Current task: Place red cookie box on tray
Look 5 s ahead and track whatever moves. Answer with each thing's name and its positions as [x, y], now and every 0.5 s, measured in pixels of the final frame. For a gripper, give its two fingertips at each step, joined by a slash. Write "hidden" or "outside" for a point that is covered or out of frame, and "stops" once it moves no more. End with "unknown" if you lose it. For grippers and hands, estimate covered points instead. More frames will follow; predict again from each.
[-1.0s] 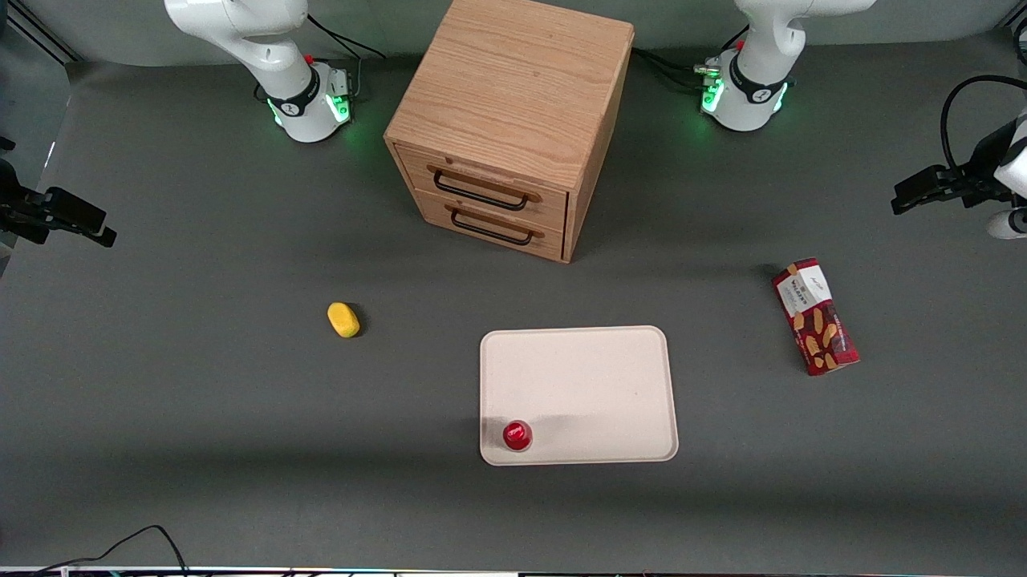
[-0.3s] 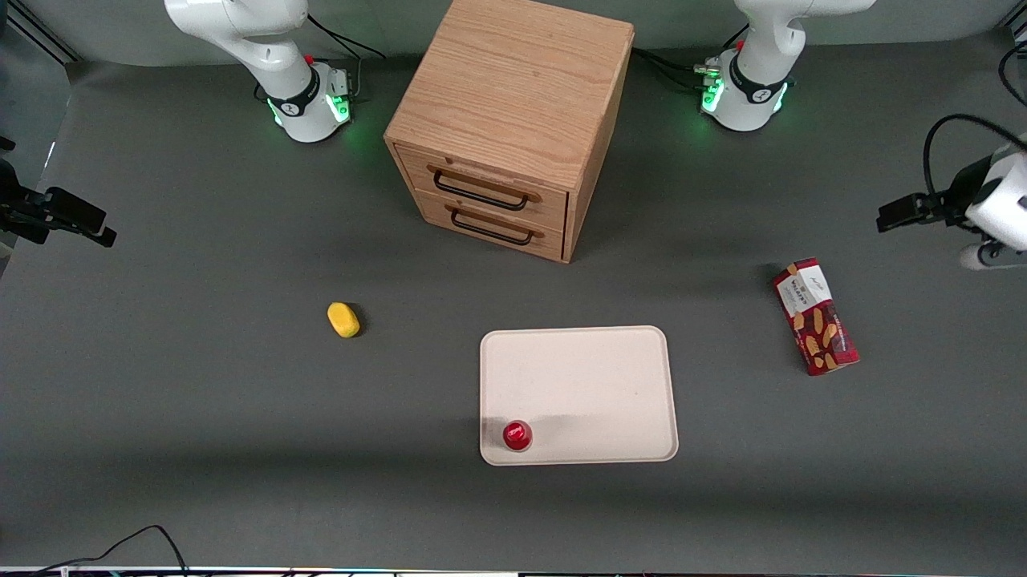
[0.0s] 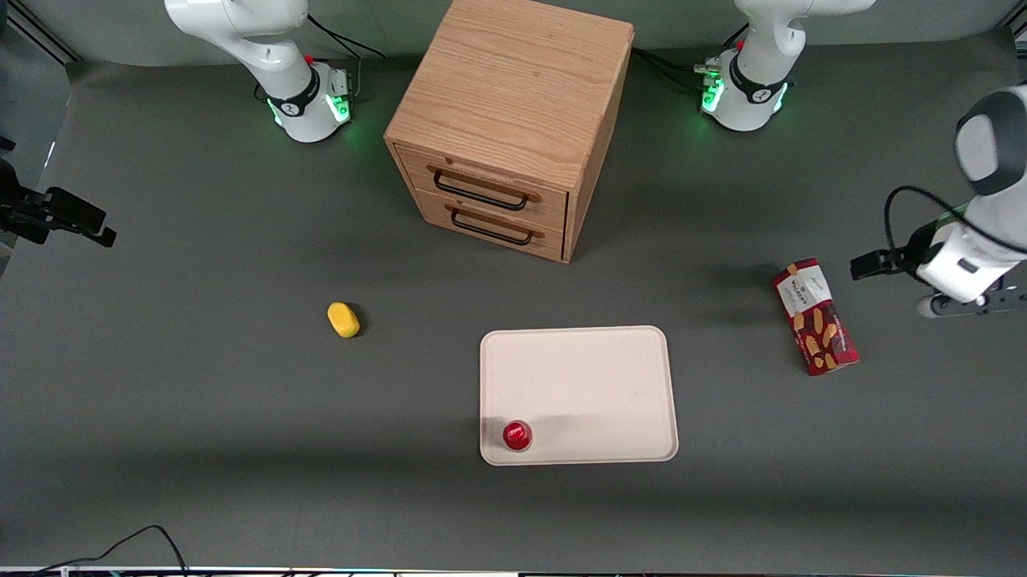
red cookie box: [815, 317] [815, 317] [814, 317] [792, 309] [770, 301] [745, 296] [659, 356] [642, 381] stops
gripper: [856, 274]/[911, 268] [820, 307]/[866, 301] [815, 316]/[840, 312] [835, 302]/[838, 302] [893, 245]/[897, 245] [748, 297]/[752, 296] [652, 363]/[655, 362] [641, 382]/[644, 381] [637, 386]/[646, 382] [648, 372]/[690, 353] [745, 340]/[800, 326]

